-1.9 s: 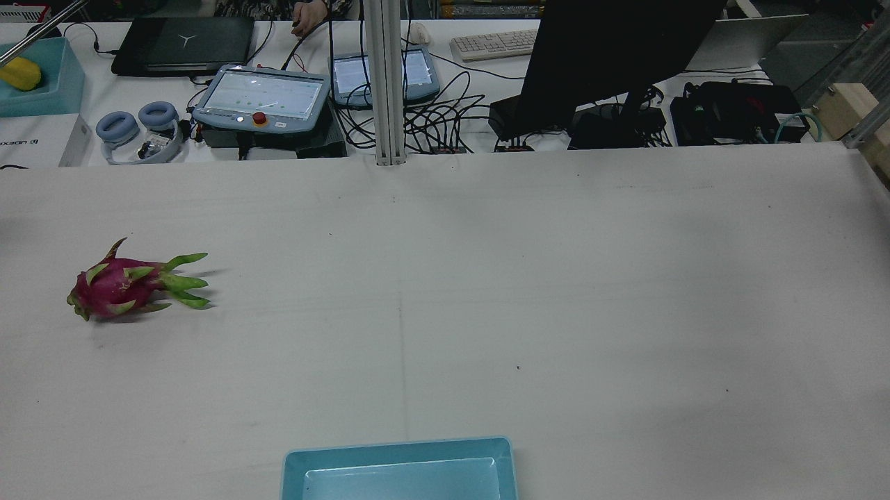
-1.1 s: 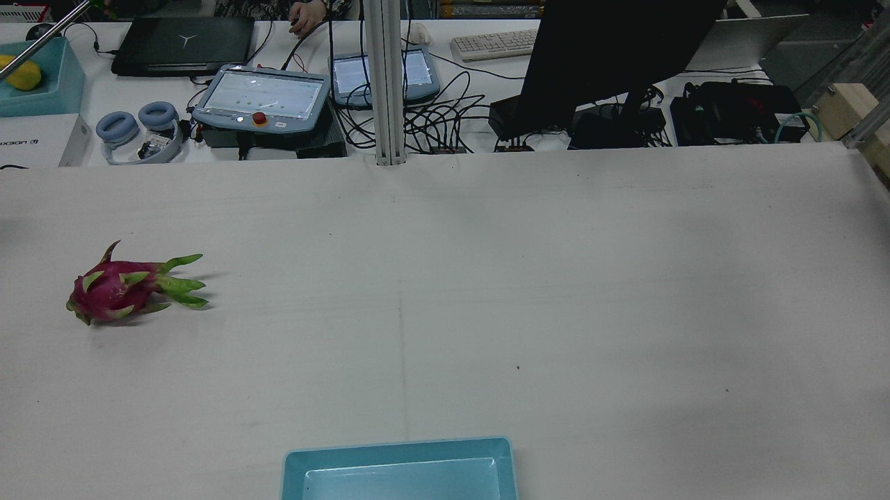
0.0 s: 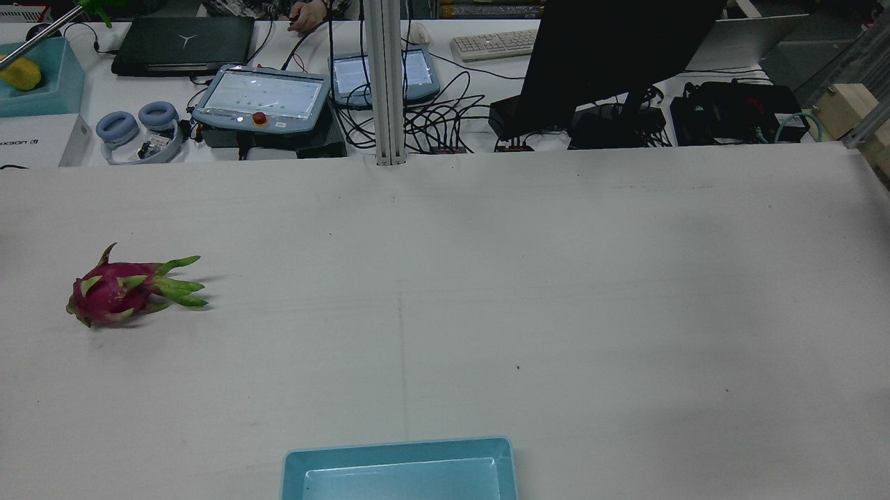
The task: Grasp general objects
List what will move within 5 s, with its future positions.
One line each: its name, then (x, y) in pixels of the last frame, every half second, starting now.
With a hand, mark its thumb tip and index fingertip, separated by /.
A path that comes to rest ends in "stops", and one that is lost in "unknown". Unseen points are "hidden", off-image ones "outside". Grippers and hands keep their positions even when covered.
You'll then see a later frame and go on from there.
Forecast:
five-fingered robot hand: outside outside outside outside (38, 301)/(111, 222) (58, 309)/(158, 225) (74, 312)/(163, 243) (65, 321)/(164, 246) (59, 328)/(156, 258) (60, 332)/(151, 263) (73, 343)/(154, 279)

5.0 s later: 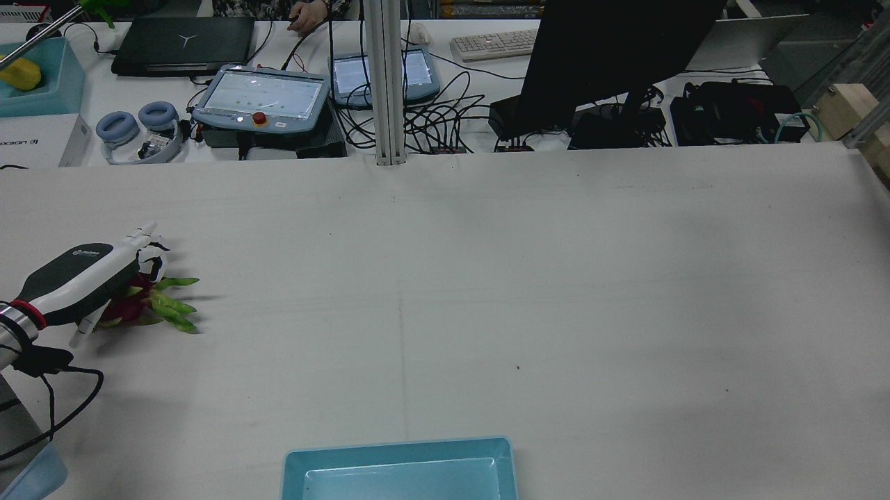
pink dragon fruit: (127, 297) (127, 300) (124, 302) (118, 303) (135, 304) (181, 315) (239, 346) (305, 438) (339, 483) (358, 489) (350, 497)
five-fingered robot hand: (74, 344)/(154, 281) (74, 345)/(152, 281) (73, 347)/(148, 282) (72, 348)/(143, 282) (88, 349)/(156, 281) (131, 353)/(199, 287) (181, 384)/(236, 311) (244, 474)/(290, 402) (279, 499)/(312, 456) (276, 499)/(336, 489) (254, 499)/(355, 433)

